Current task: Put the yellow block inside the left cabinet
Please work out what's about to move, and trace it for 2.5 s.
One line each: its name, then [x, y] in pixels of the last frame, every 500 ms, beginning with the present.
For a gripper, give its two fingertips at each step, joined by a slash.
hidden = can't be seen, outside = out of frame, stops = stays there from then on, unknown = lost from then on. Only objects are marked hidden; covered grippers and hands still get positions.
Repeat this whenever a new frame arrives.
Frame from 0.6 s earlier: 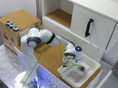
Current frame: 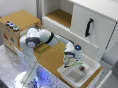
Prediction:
yellow block: hidden hidden hidden [61, 33] [57, 25] [56, 21]
gripper: [78, 64]/[78, 62] [76, 56]/[75, 53] [68, 43]/[66, 41] [61, 32]/[58, 31] [56, 24]/[54, 23] [59, 20]/[57, 19]

